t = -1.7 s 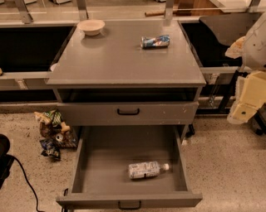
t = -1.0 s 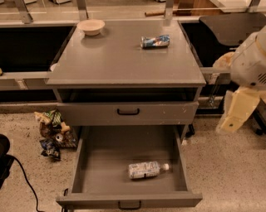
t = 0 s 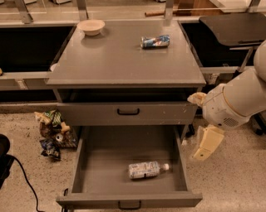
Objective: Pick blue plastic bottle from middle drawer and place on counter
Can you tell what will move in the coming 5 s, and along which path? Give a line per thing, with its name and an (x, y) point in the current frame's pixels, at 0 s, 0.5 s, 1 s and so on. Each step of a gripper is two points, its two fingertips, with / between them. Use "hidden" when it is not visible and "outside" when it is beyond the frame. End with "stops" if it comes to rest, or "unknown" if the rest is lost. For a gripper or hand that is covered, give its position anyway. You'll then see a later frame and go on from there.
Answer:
clear plastic bottle: (147, 170) (147, 170) (147, 170) (147, 170) (147, 170) (147, 170) (147, 170) (147, 170) (147, 170) (148, 171) (153, 165)
robot gripper: (188, 99)/(192, 159) (184, 110)/(191, 167) (177, 120)/(182, 171) (168, 130)/(172, 174) (165, 133)/(169, 176) (159, 137)/(162, 178) (152, 142)/(154, 181) (147, 146)/(148, 183) (145, 154)/(145, 183) (145, 161)/(145, 181) (150, 155)/(151, 173)

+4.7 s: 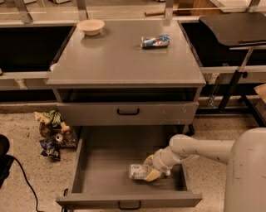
clear plastic bottle: (148, 172) (156, 162) (163, 151) (168, 140) (166, 121) (169, 100) (167, 87) (163, 79) (158, 53) (156, 36) (154, 31)
robot gripper: (145, 163)/(145, 180) (153, 152)/(154, 170) (161, 141)/(162, 161) (165, 129)/(167, 150) (163, 109)/(168, 130) (165, 87)/(173, 110) (163, 74)/(172, 98) (159, 65)/(168, 90) (153, 38)/(163, 65) (150, 21)/(159, 49) (148, 16)/(158, 44)

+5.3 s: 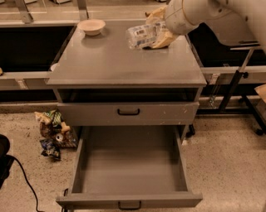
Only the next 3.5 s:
clear plastic bottle: (151, 35) (139, 39) (130, 43) (124, 47) (123, 50) (122, 53) (121, 55) (121, 57)
robot gripper: (146, 22)/(153, 47) (136, 27)/(140, 50) (127, 32)/(130, 53) (122, 36)/(124, 55) (120, 39)/(122, 58) (121, 35)/(125, 62) (123, 31)/(127, 67) (123, 28)/(129, 70)

